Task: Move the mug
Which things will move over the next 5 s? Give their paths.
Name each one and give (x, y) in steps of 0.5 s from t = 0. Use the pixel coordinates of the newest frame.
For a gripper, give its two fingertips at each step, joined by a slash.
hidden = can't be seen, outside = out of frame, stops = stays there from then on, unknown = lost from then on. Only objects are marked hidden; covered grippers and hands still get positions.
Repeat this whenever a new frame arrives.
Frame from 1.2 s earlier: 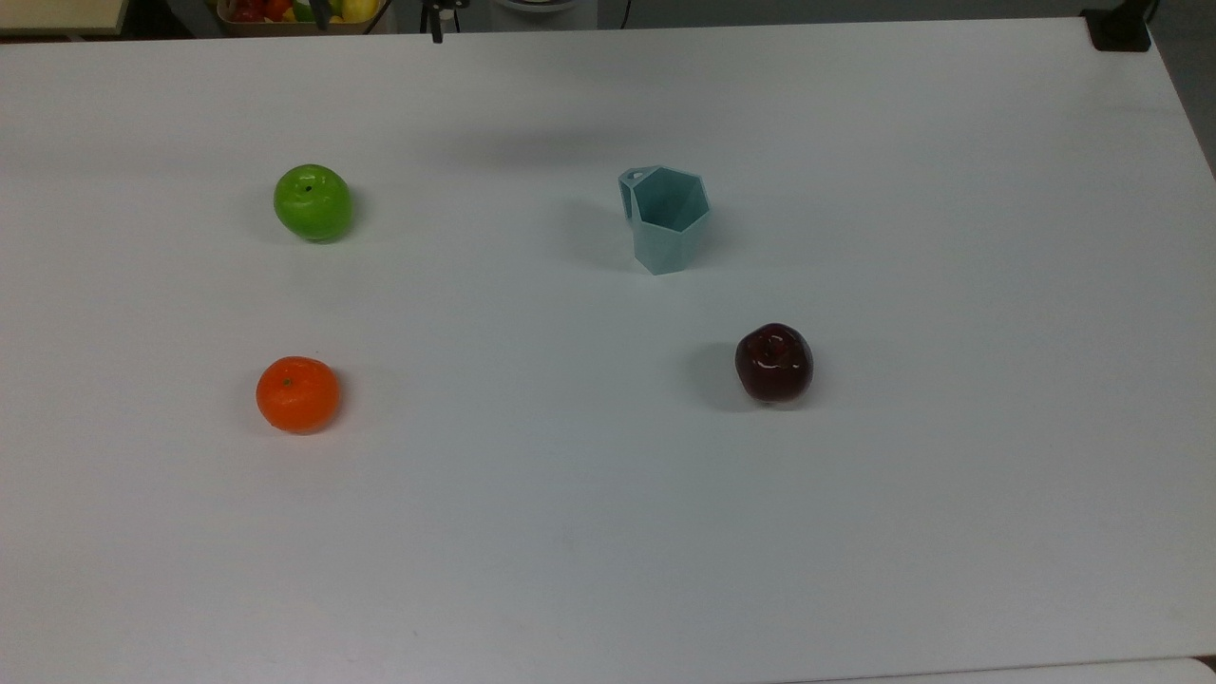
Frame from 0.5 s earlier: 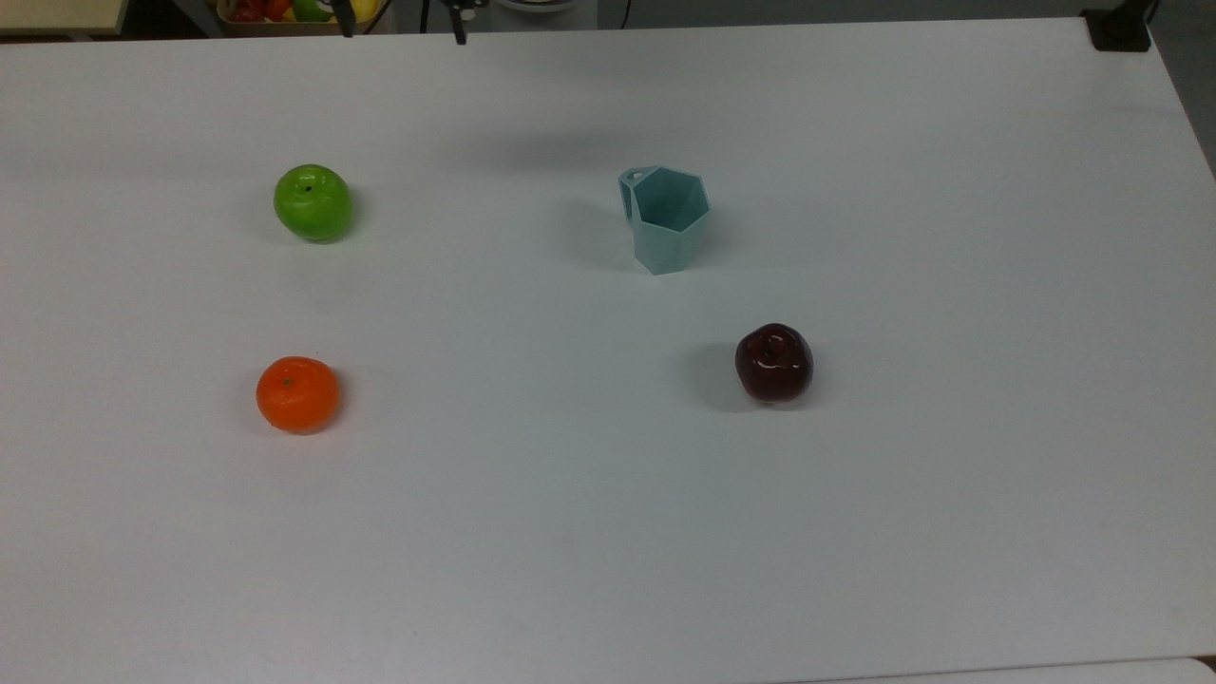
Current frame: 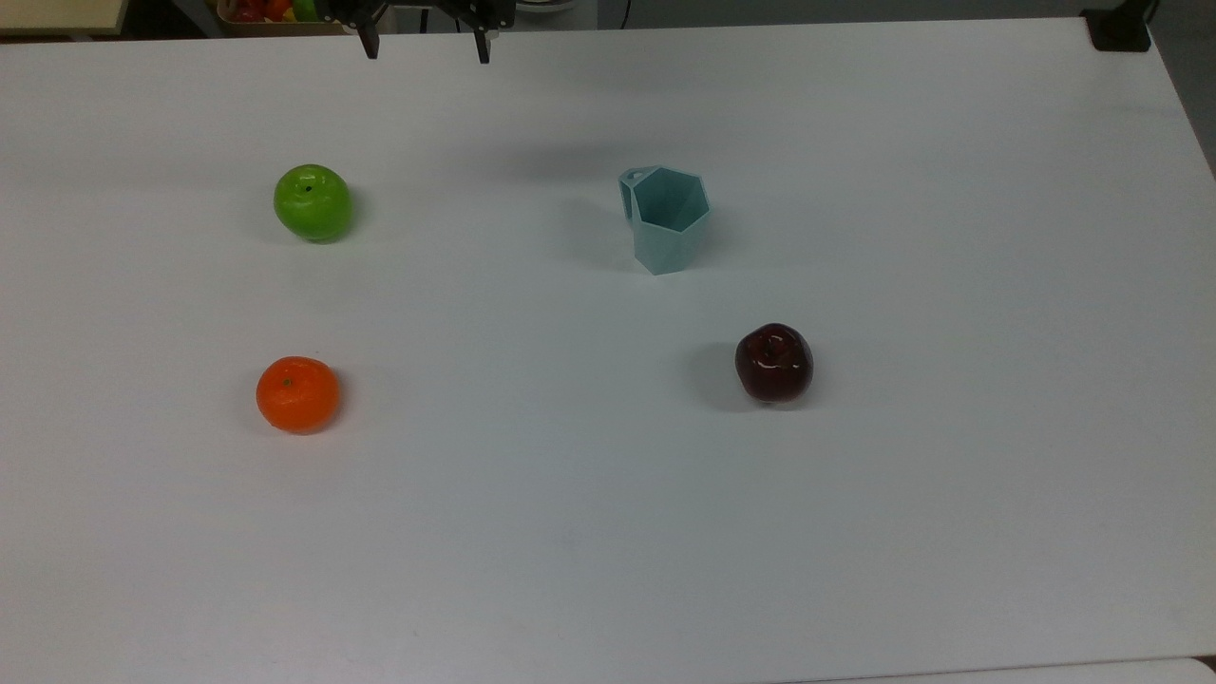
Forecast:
gripper: (383, 54)/(482, 57) (417, 71)/(515, 62) (447, 92)/(533, 60) (517, 135)/(593, 95) (585, 136)/(646, 96) (615, 172)/(649, 147) (612, 178)/(645, 153) (610, 181)/(639, 158) (611, 187)/(633, 170) stops

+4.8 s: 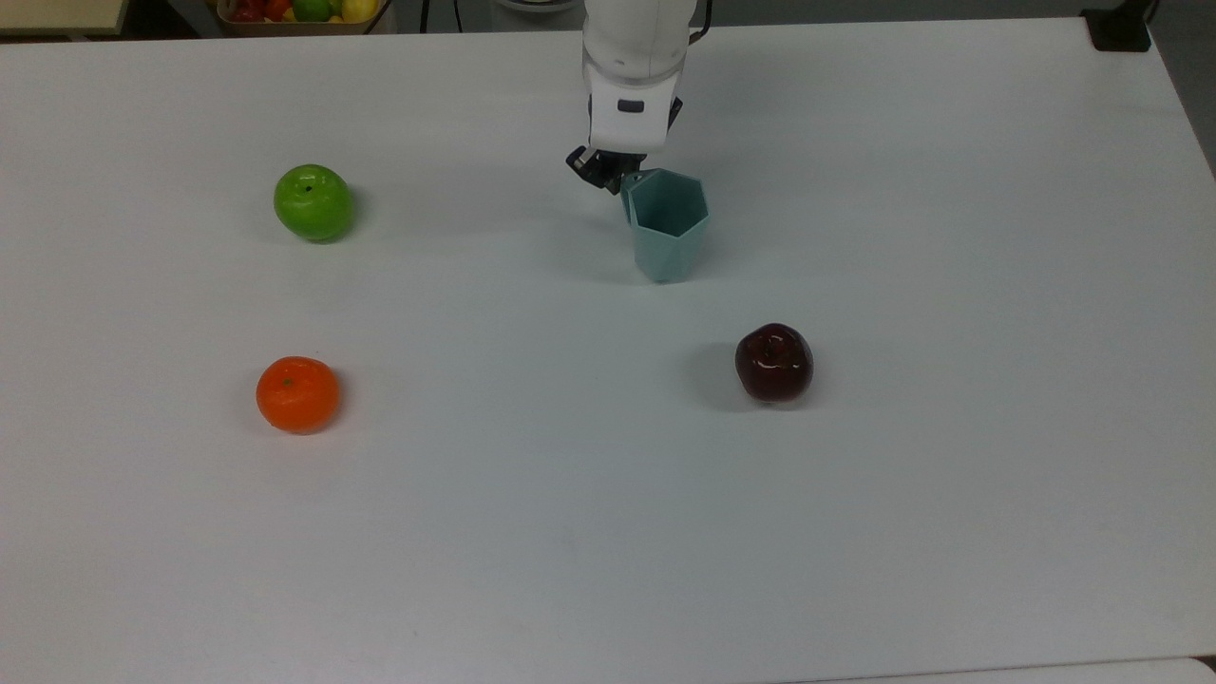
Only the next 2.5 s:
light blue hexagonal mug: (665, 226) (611, 226) (494, 229) (475, 219) stops
gripper: (615, 185)/(630, 174) (572, 174)/(591, 168) (463, 171)/(483, 168) (462, 164)/(481, 161) (450, 162)/(494, 155) (413, 138)/(498, 135)

